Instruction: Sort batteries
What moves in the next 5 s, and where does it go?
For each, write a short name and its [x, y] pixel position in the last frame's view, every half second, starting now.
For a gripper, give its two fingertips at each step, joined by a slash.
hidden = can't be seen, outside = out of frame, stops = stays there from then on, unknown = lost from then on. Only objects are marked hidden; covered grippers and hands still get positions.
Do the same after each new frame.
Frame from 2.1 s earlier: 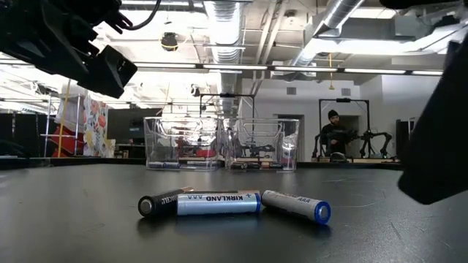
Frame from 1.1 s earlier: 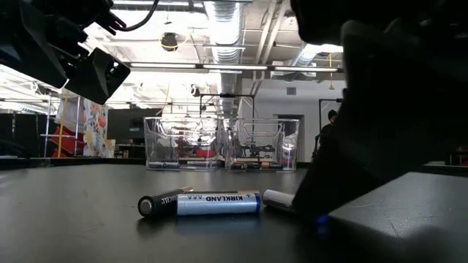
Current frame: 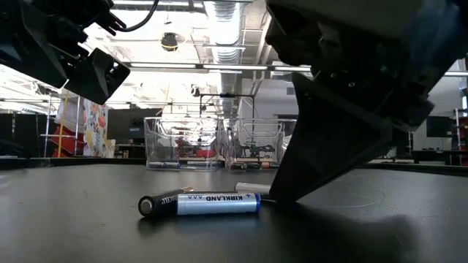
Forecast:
silver and blue AAA battery: [266, 192] [257, 190] [232, 153] [206, 116] [181, 80] [179, 64] [195, 102] [195, 135] [197, 142] [202, 145] [204, 146]
robot's left gripper: [99, 99]/[59, 83] [107, 106]/[73, 93] [108, 106]/[73, 93] [111, 110]/[79, 99] [102, 120]/[76, 108] [100, 109]/[79, 97] [122, 114]/[114, 105] [128, 113]/[124, 103] stops
robot's right gripper: [282, 217]/[288, 215] [281, 213]/[283, 213] [276, 201]/[277, 201] [243, 160]/[244, 160] [194, 81]/[195, 81] [180, 57]/[180, 57] [198, 99]/[198, 99] [192, 140]/[192, 140] [195, 139]/[195, 139] [203, 145]/[203, 145] [203, 146]/[203, 146]

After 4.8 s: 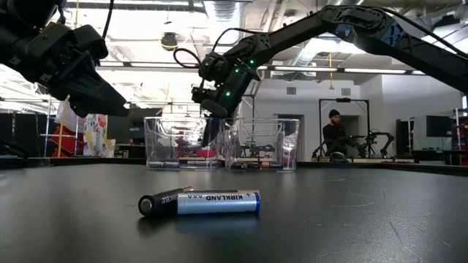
silver and blue AAA battery: [204, 146] [204, 146] [201, 161] stops
robot's left gripper: [128, 113]/[124, 103] [128, 113]/[124, 103] [128, 113]/[124, 103] [128, 113]/[124, 104] [125, 117]/[121, 108] [124, 119]/[120, 110] [122, 123]/[117, 115] stops
robot's right gripper: [203, 146]/[203, 146] [203, 146]/[203, 146] [202, 145]/[204, 145] [205, 117]/[208, 119] [217, 55]/[222, 60] [235, 31]/[240, 37] [236, 8]/[243, 15] outside outside outside outside

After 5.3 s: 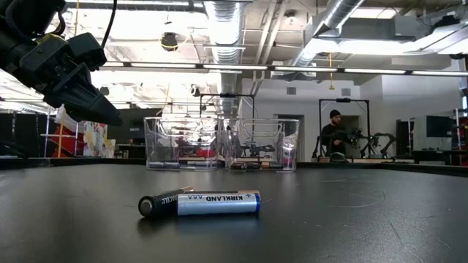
robot's left gripper: [122, 123]/[117, 115] [121, 123]/[117, 115] [121, 123]/[117, 115] [122, 123]/[117, 115] [122, 122]/[119, 113] [125, 69]/[120, 62] [24, 72]/[7, 64] outside outside outside outside
robot's right gripper: outside outside outside outside outside [378, 77]/[381, 92] [377, 97]/[377, 109] [375, 99]/[375, 111] [369, 98]/[371, 110] stops

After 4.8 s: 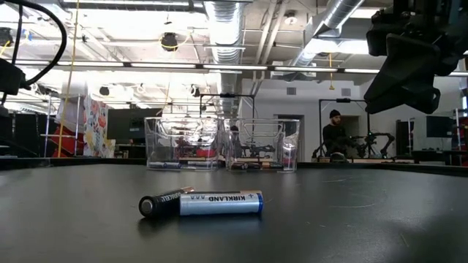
silver and blue AAA battery: hidden hidden hidden [144, 76] [187, 93] [194, 130] [193, 146] [189, 161] stops
robot's left gripper: outside outside outside [151, 75]/[152, 74] [194, 95]/[194, 95] [192, 138]/[192, 137] [189, 144]/[189, 144] [184, 165]/[185, 164] [181, 159]/[183, 158] [175, 102]/[179, 99] [123, 79]/[126, 76]
robot's right gripper: [366, 99]/[368, 111] [366, 99]/[368, 111] [372, 98]/[372, 110] [364, 100]/[366, 111] [347, 106]/[351, 116] stops

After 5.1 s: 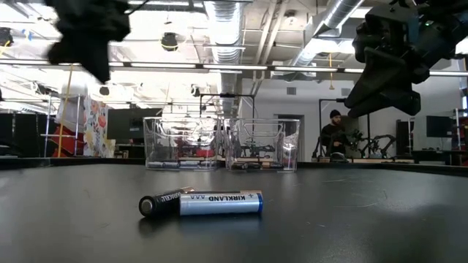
robot's left gripper: [104, 85]/[108, 82] [64, 118]/[68, 116] [44, 146]/[46, 146] outside outside outside outside outside outside outside outside
robot's right gripper: [346, 106]/[350, 116] [343, 103]/[348, 113] [336, 92]/[341, 104] [335, 90]/[341, 103] stops

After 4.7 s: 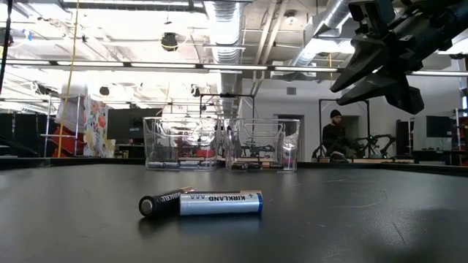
black and copper battery: hidden hidden hidden hidden hidden hidden hidden [16, 176] [64, 174] [97, 172] [104, 171]
robot's left gripper: outside outside outside outside outside outside outside outside [66, 146]/[49, 148] [118, 150]/[102, 153] [118, 188]/[102, 192]
robot's right gripper: [332, 91]/[339, 103] [332, 91]/[339, 103] [332, 90]/[338, 103] [332, 91]/[338, 103] [332, 90]/[339, 103] [332, 91]/[339, 103] [337, 98]/[344, 110] [338, 101]/[345, 112] [339, 101]/[345, 112] [340, 101]/[345, 112] [346, 100]/[351, 111]

